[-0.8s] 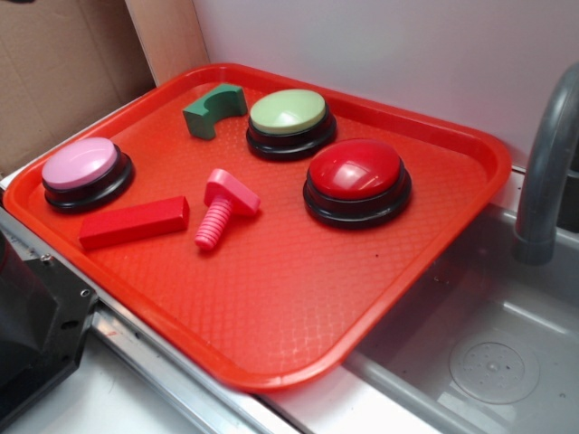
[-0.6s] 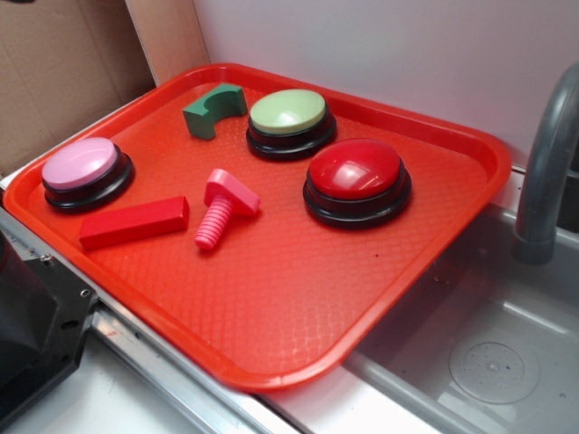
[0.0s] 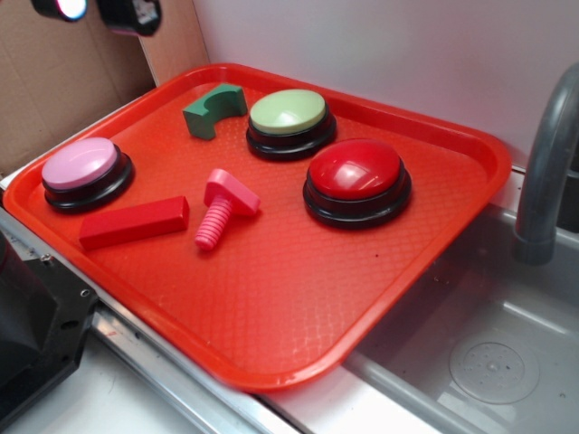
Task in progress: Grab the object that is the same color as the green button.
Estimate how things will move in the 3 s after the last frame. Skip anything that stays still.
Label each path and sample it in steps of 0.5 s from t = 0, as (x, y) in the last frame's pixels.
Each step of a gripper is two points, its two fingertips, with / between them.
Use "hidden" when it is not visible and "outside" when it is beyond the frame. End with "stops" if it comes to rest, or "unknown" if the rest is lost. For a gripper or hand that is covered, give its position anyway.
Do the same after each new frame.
green arch block: (214, 109) (214, 109) (214, 109) (214, 109) (204, 99) (180, 67) (137, 5)
robot's right gripper: (81, 25)/(141, 33) (182, 54)/(243, 52) (176, 79)/(231, 70) (169, 110)/(219, 107) (183, 129)/(215, 129) (156, 80)/(189, 80) (100, 14)/(136, 11)

